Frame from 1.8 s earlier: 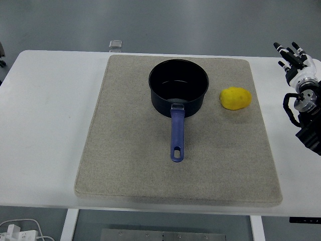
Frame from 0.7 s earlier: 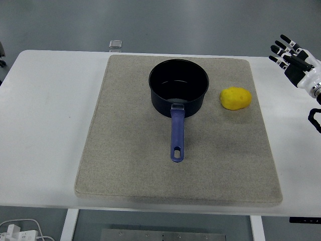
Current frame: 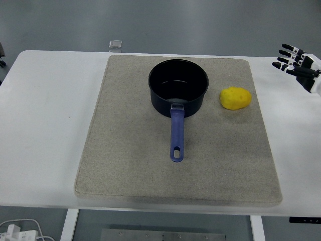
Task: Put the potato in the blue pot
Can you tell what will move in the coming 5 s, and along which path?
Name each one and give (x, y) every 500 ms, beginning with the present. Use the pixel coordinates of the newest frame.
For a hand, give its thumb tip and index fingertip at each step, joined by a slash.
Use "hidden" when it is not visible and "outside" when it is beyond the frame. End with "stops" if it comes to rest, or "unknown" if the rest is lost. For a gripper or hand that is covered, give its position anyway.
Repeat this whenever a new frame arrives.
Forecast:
black and white robot hand: (273, 64)/(283, 45) (260, 74)/(264, 49) (248, 87)/(248, 60) (245, 96)/(242, 69) (249, 95)/(246, 67) (249, 92)/(246, 64) (248, 87)/(245, 59) (250, 82)/(244, 54) (234, 97)/(228, 67) (232, 103)/(227, 74) (233, 107)/(229, 79)

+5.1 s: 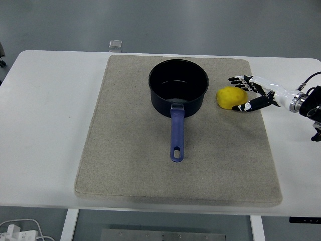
yellow potato: (232, 98) (232, 98) (232, 98) (232, 97) (232, 87) (227, 69) (208, 60) (177, 65) (171, 76) (170, 79) (168, 73)
black and white robot hand: (233, 108)/(229, 79) (234, 107)/(230, 80) (234, 107)/(229, 84) (234, 105)/(230, 84) (234, 94)/(229, 74) (230, 77)/(224, 56) (211, 69)/(204, 47) (181, 74)/(173, 52) (175, 85)/(167, 62) (174, 86)/(166, 64) (171, 81)/(164, 59)

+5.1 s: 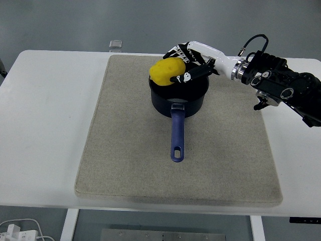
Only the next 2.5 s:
yellow potato: (168, 71) (169, 72) (172, 76) (176, 86) (178, 90) (178, 90)
black and white robot hand: (171, 79)/(164, 58) (173, 80)/(166, 54) (178, 78)/(172, 45) (190, 75)/(184, 42) (209, 59)/(211, 26) (230, 42)/(240, 20)

